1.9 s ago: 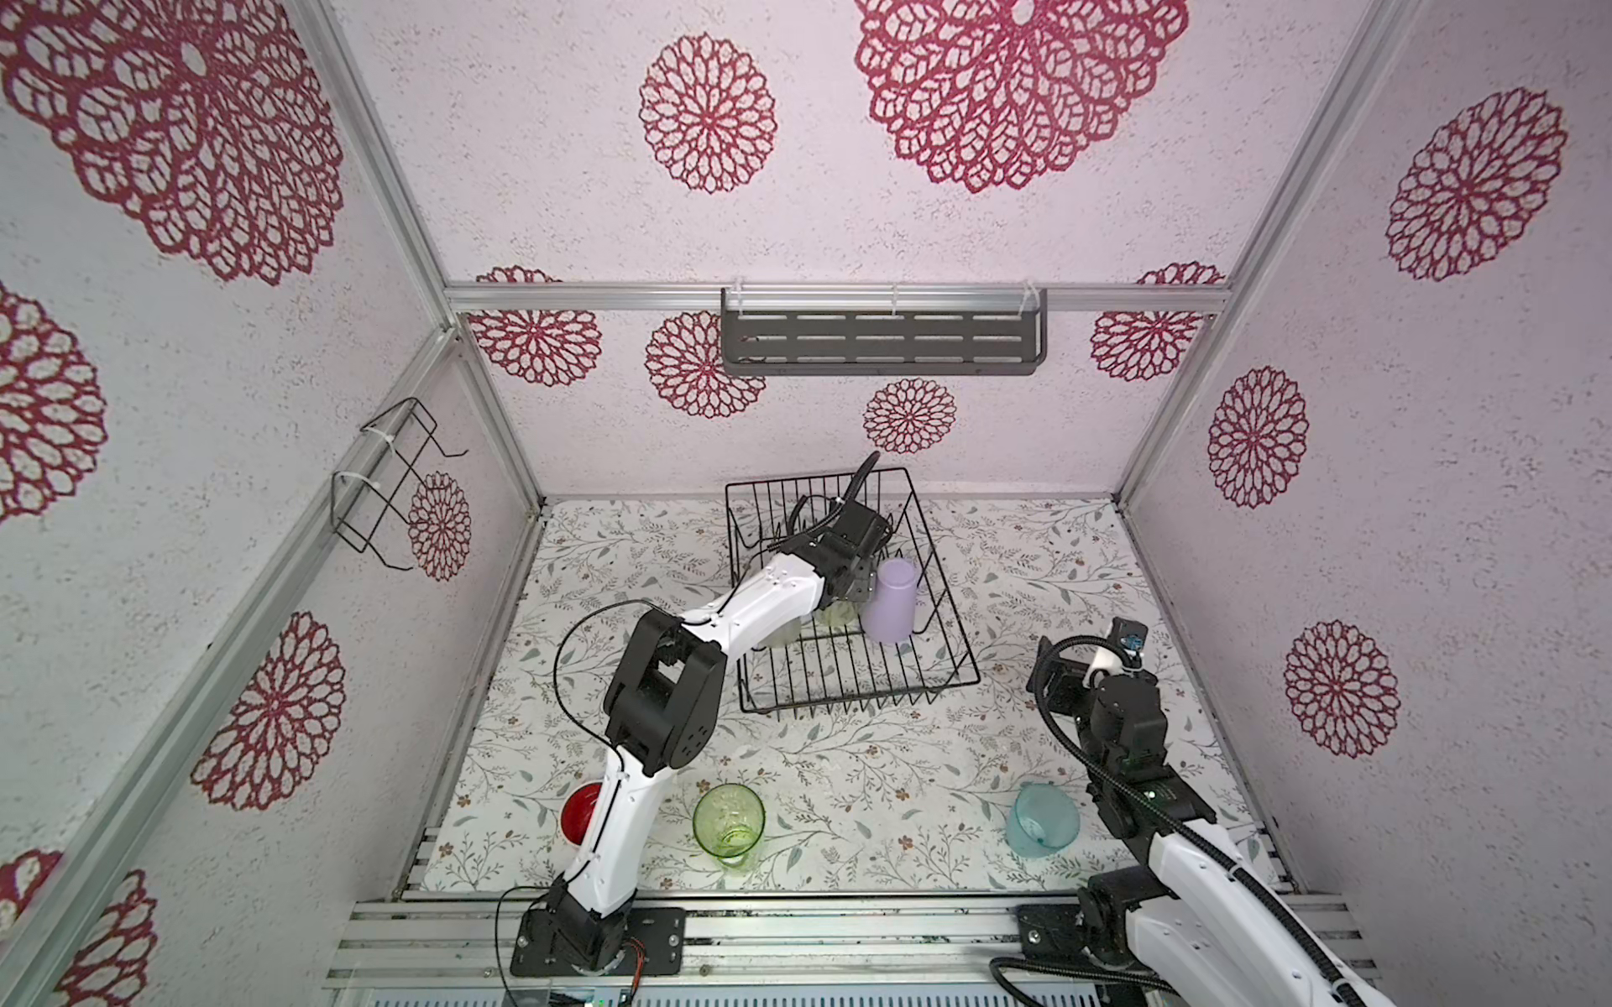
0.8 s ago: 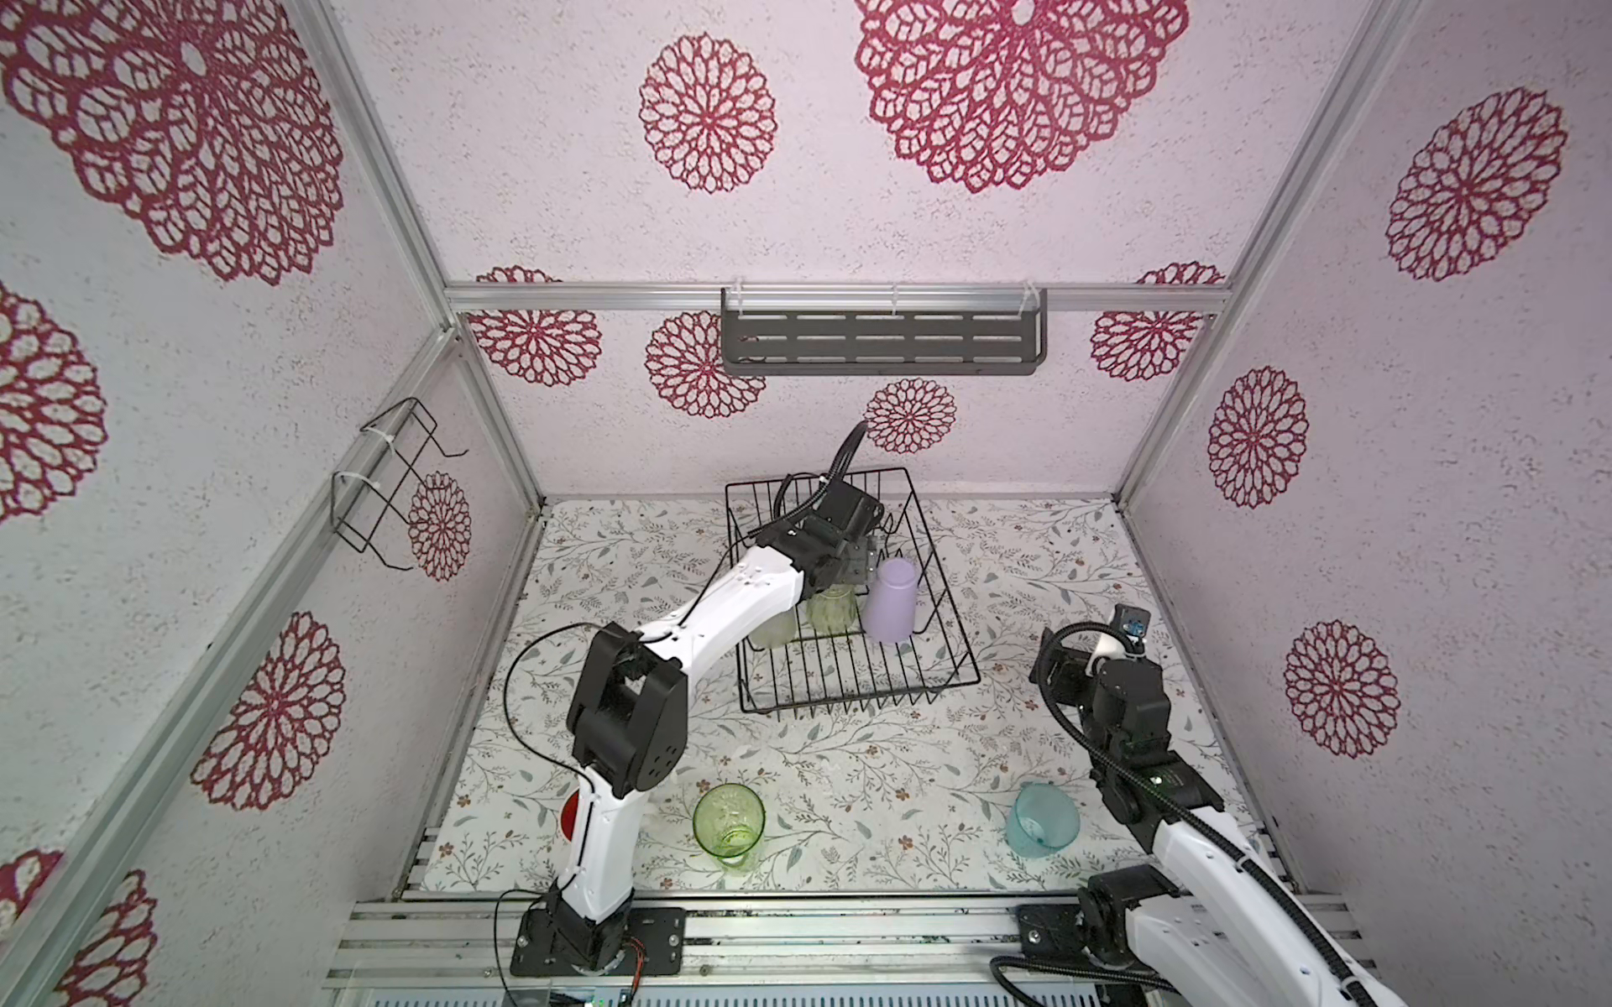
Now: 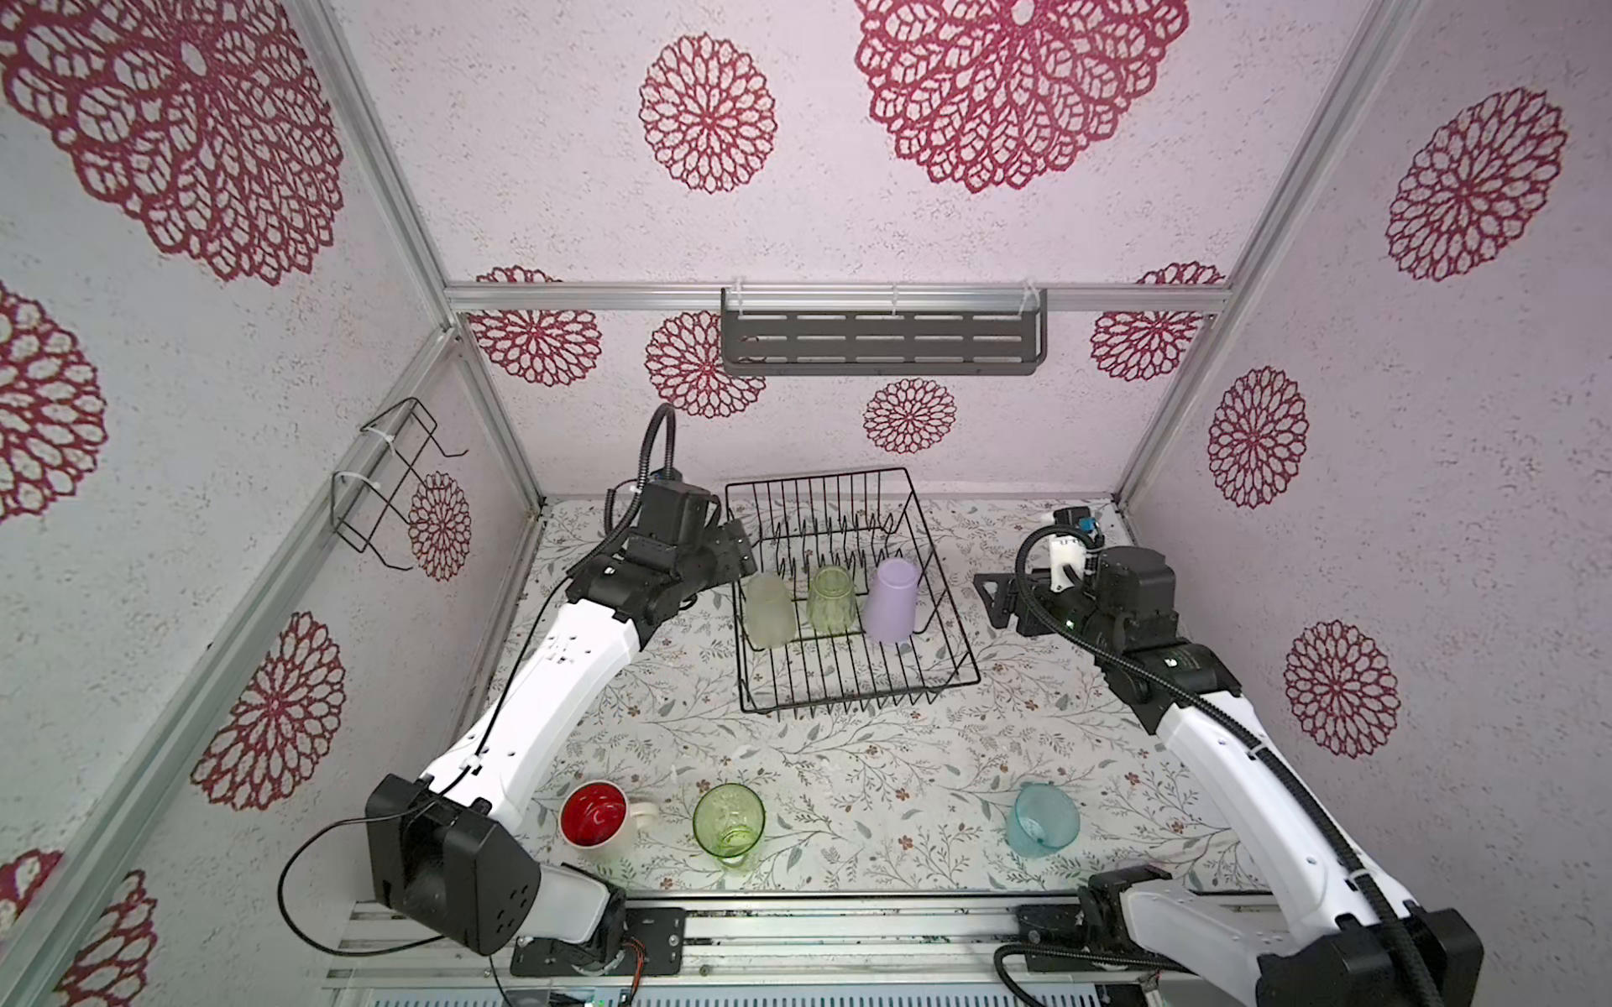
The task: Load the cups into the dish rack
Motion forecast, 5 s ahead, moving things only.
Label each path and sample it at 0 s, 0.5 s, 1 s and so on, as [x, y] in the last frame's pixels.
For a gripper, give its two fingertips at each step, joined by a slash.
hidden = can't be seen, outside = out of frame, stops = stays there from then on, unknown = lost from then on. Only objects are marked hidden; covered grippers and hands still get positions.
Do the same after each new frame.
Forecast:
tall green glass: [730, 826] [730, 826] [730, 826] [730, 826] [734, 823] [740, 814] [775, 709] [816, 613] [851, 564] stops
robot's left gripper: [694, 561]/[748, 542] [593, 637]/[641, 598] [572, 703]/[610, 651] [577, 709]/[614, 657] [580, 688]/[613, 638] [585, 678]/[615, 629] [579, 629]/[610, 583] [695, 589]/[724, 554] [746, 565]/[767, 530] [789, 570]/[811, 539] [807, 571]/[824, 540]
robot's right gripper: [974, 580]/[1029, 575] [861, 608]/[901, 589] [701, 707]/[718, 665] [692, 749]/[702, 704] [728, 807]/[738, 761] [742, 780]/[743, 776] [784, 685]/[786, 681] [862, 592]/[865, 591] [892, 568]/[893, 569] [872, 568]/[872, 569] [859, 571]/[858, 572]

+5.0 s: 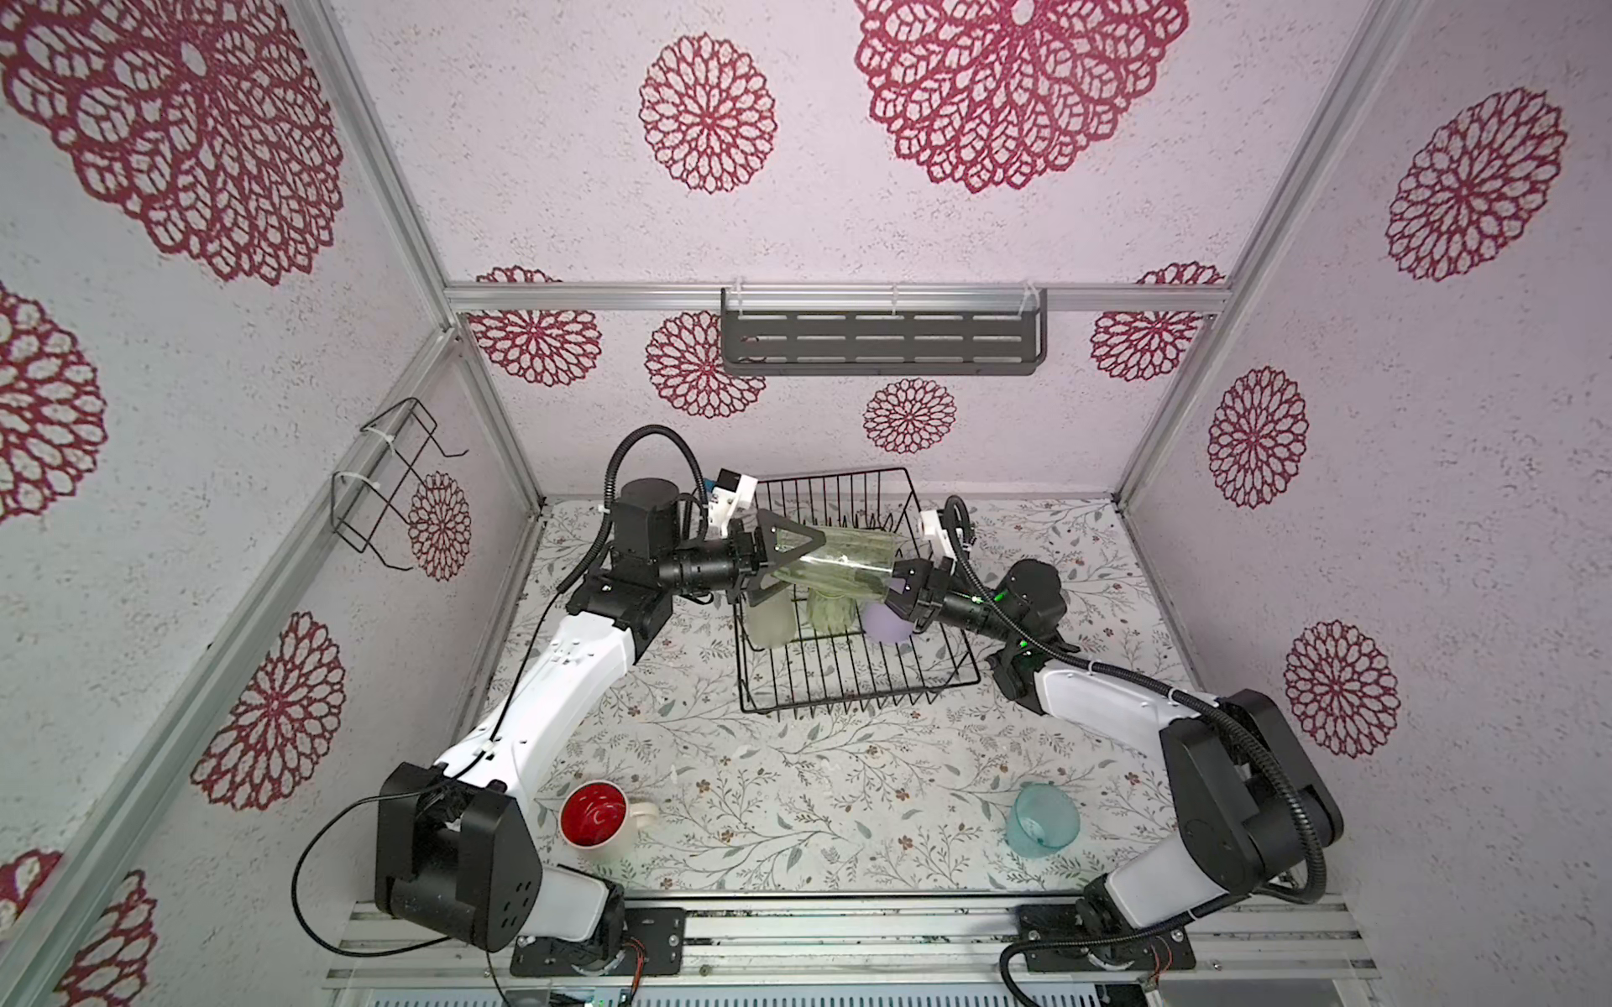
tall green glass: [841, 561] [839, 564] [826, 575] [811, 589] [793, 613] [790, 632] [790, 640] [789, 647] stops
robot's left gripper: [806, 571]/[824, 540] [807, 567]/[822, 540] [797, 575]/[815, 550] [773, 590]/[800, 567] [753, 605]/[791, 590] [758, 609]/[805, 608] [753, 621]/[802, 625] [760, 626]/[808, 634] [769, 636]/[818, 645] [771, 633]/[825, 644] [777, 633]/[831, 644]
robot's right gripper: [859, 571]/[859, 572] [855, 572]/[855, 574] [854, 568]/[852, 579] [863, 579]/[870, 590] [892, 594]/[911, 599] [916, 585]/[939, 589] [922, 591]/[947, 595] stops

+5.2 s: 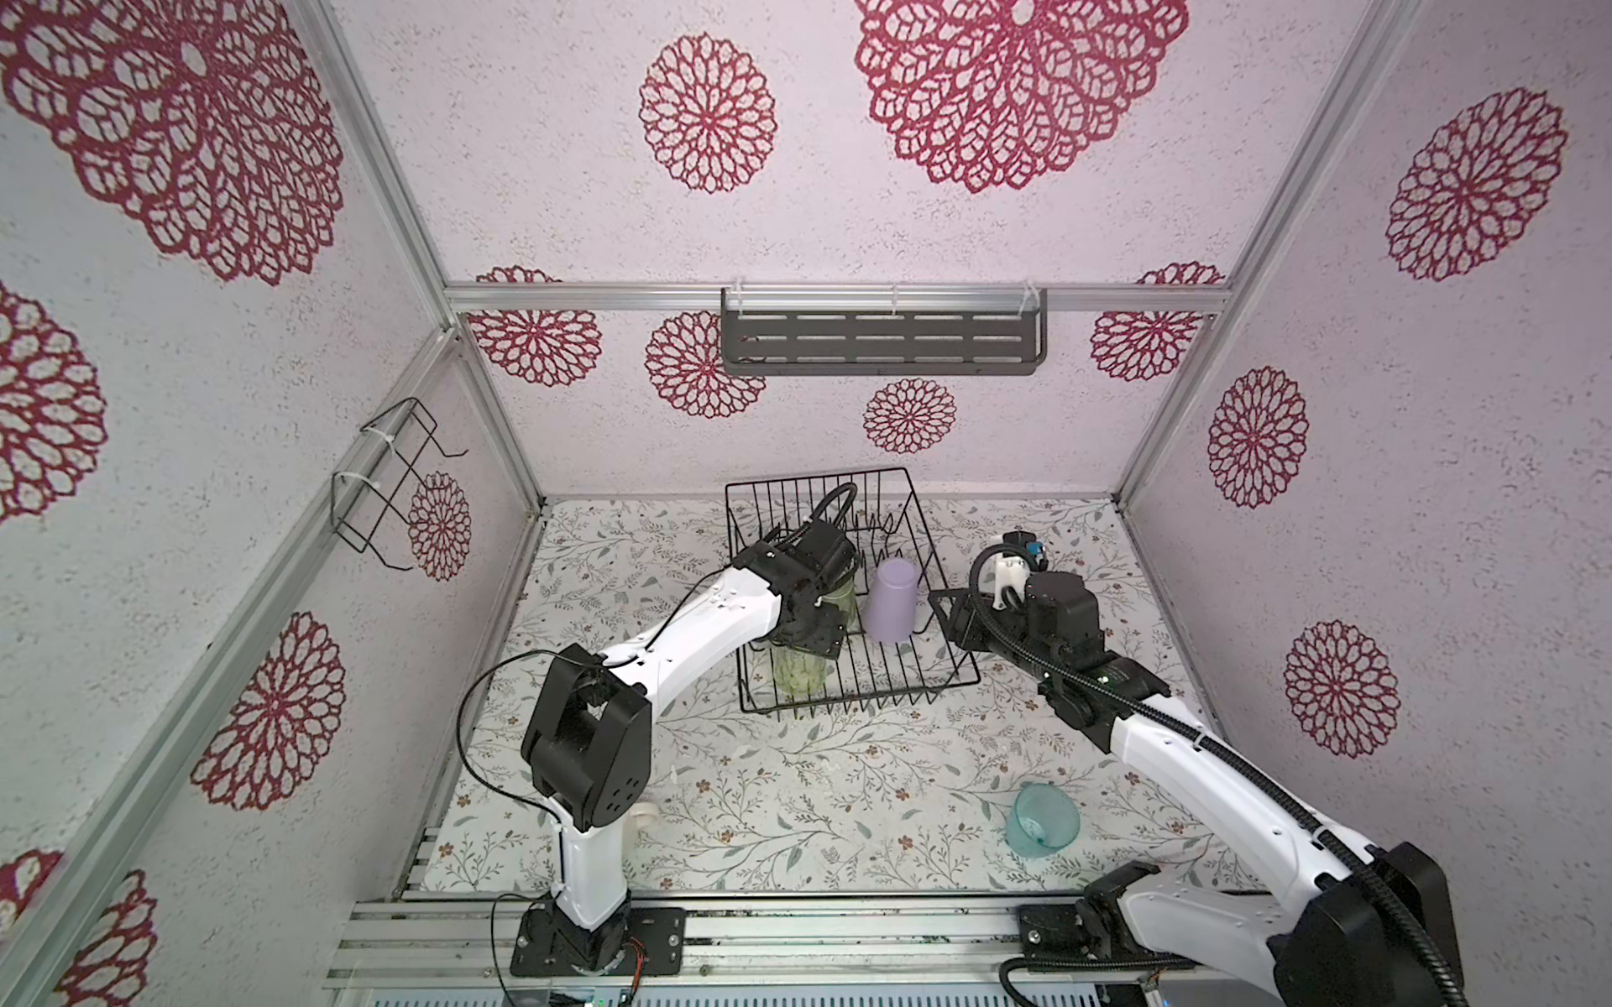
white mug with red interior: [600, 818] [600, 818] [600, 818] [600, 818] [600, 818] [615, 815] [633, 811] [729, 806] [787, 795] [819, 785] [821, 785]
robot's left gripper: [776, 632]/[830, 645] [762, 592]/[821, 602] [654, 605]/[717, 595] [583, 651]/[632, 614] [582, 647]/[625, 606] [584, 644]/[625, 603] [581, 644]/[621, 602] [591, 639]/[626, 597] [648, 623]/[687, 592] [699, 677]/[743, 660] [754, 731]/[802, 737]
robot's right gripper: [931, 595]/[958, 599] [931, 597]/[957, 600] [847, 609]/[868, 597] [703, 721]/[713, 683] [659, 805]/[660, 761] [639, 823]/[638, 793] [674, 818]/[674, 807] [775, 815]/[776, 803] [852, 806]/[854, 792] [851, 811]/[856, 784] [882, 771]/[913, 719]

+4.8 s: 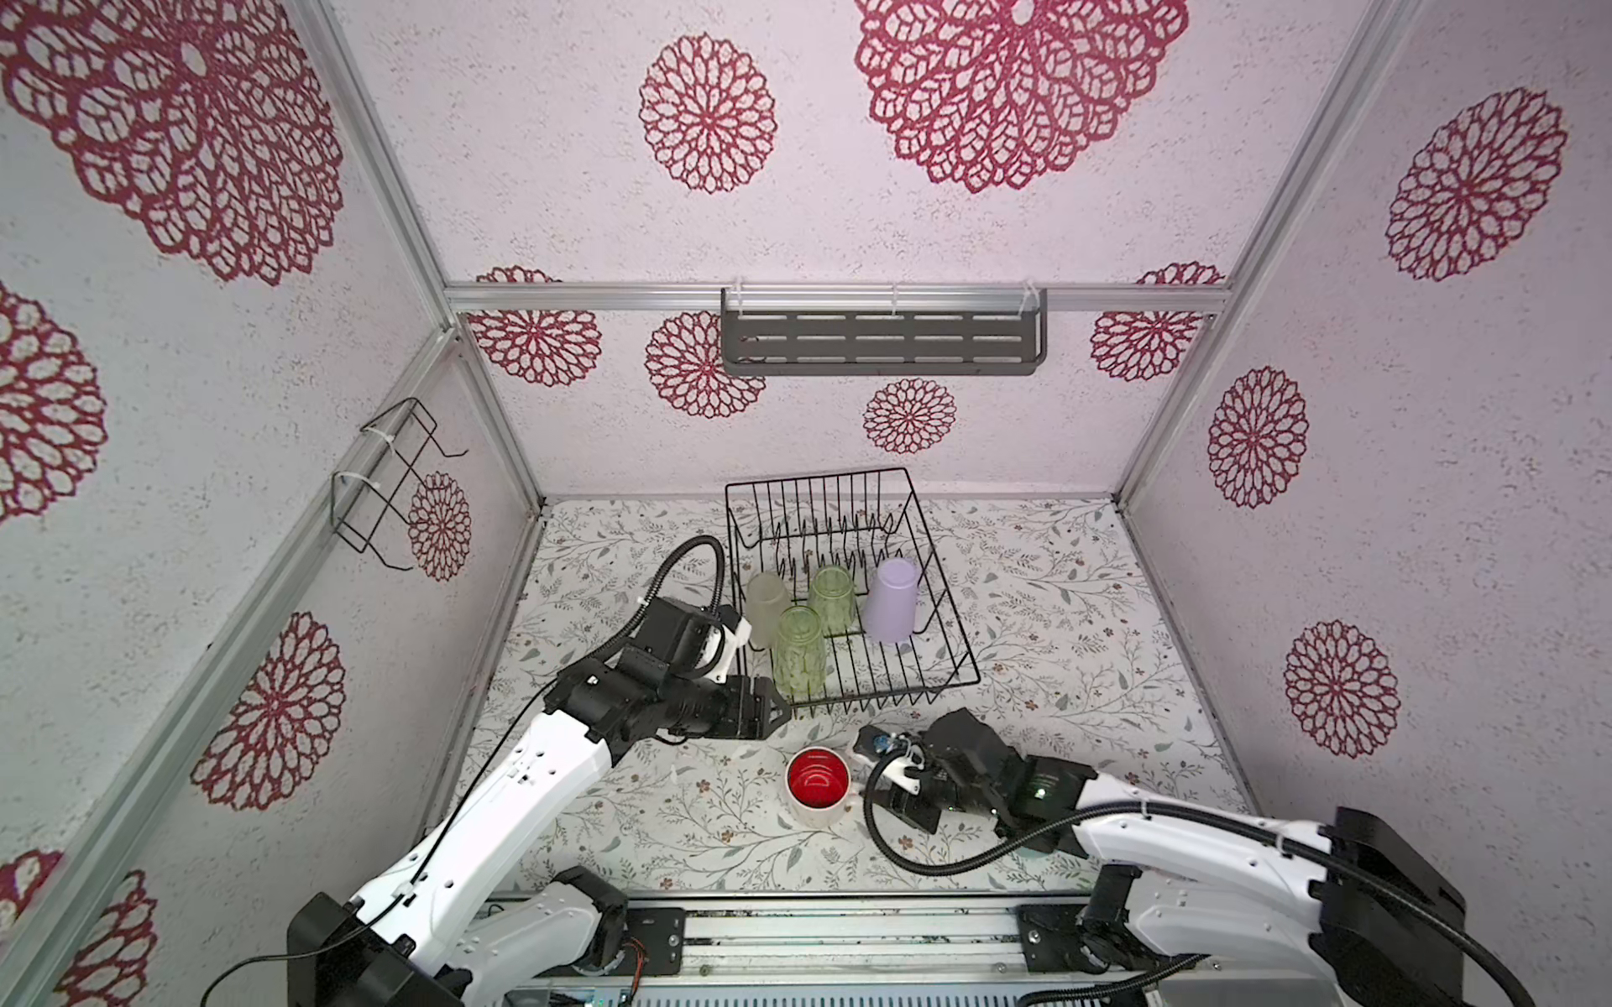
white mug with red interior: [821, 785] [821, 785] [821, 785] [823, 789] [827, 772] [842, 697] [864, 627] [874, 607] [886, 592] [894, 592] [900, 595]
robot's left gripper: [743, 716]/[790, 715] [757, 750]/[806, 762] [770, 761]/[811, 778] [788, 774]/[806, 785] [803, 760]/[809, 764] [800, 682]/[806, 683] [826, 614]/[831, 616] [843, 589]/[849, 592] [850, 572]/[855, 576] [860, 568]/[865, 573] [855, 561]/[874, 581]
robot's right gripper: [863, 795]/[875, 759] [905, 737]/[951, 693] [904, 732]/[951, 690] [905, 726]/[954, 685] [906, 725]/[956, 687] [903, 658]/[956, 640] [891, 595]/[915, 618] [890, 580]/[895, 624] [895, 568]/[898, 617] stops

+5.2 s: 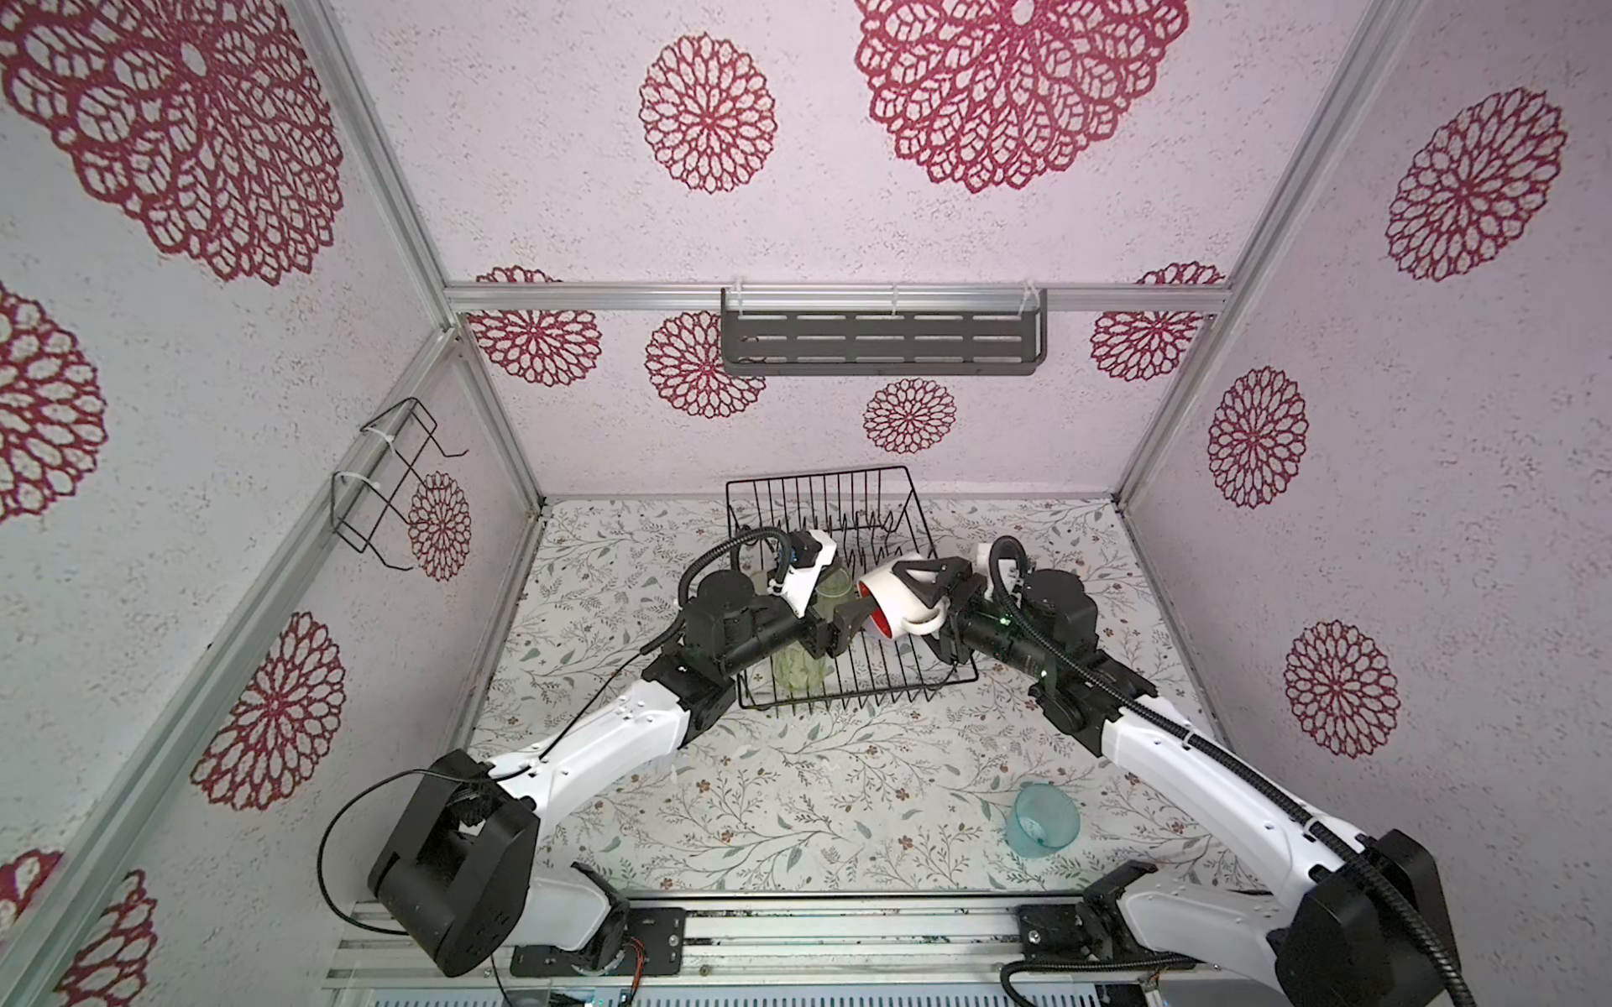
white mug with red interior: [904, 597] [917, 639] [889, 628] [873, 625] [864, 632] [860, 643] [859, 652] stops
robot's left gripper: [843, 563]/[880, 600] [812, 567]/[857, 606] [745, 558]/[806, 582] [683, 565]/[751, 572] [675, 571]/[743, 576] stops
robot's right gripper: [895, 569]/[905, 610] [899, 613]/[939, 638] [864, 633]/[911, 617] [854, 656]/[882, 612] [857, 666]/[873, 620] [851, 678]/[860, 631] stops

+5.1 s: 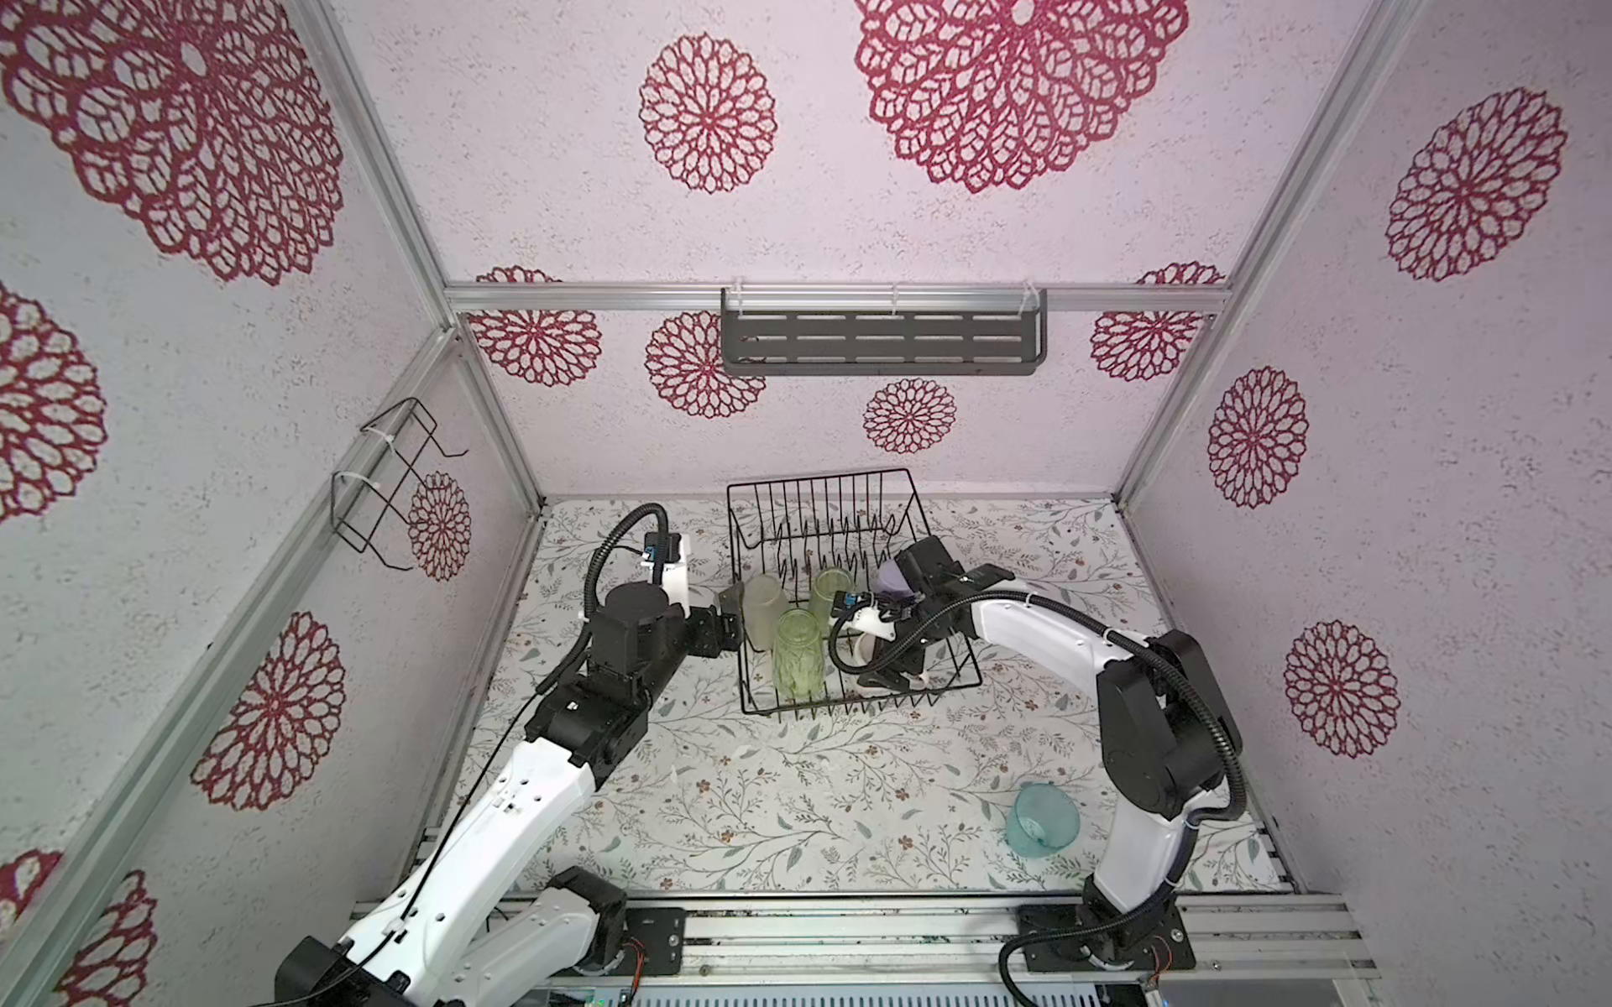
robot's left gripper: [673, 581]/[740, 586] [674, 581]/[741, 587] [674, 581]/[740, 587] [671, 579]/[738, 586] [671, 579]/[738, 586] [671, 580]/[738, 586] [674, 581]/[740, 588] [675, 581]/[741, 588] [678, 582]/[744, 589] [674, 570]/[744, 578] [652, 558]/[723, 551]
robot's right gripper: [863, 682]/[872, 630] [869, 686]/[879, 635] [872, 683]/[884, 635] [876, 687]/[887, 641] [871, 684]/[882, 638] [862, 676]/[872, 631] [855, 672]/[866, 627] [851, 671]/[864, 626] [852, 668]/[867, 616] [863, 633]/[898, 578] [966, 610]/[1032, 614]

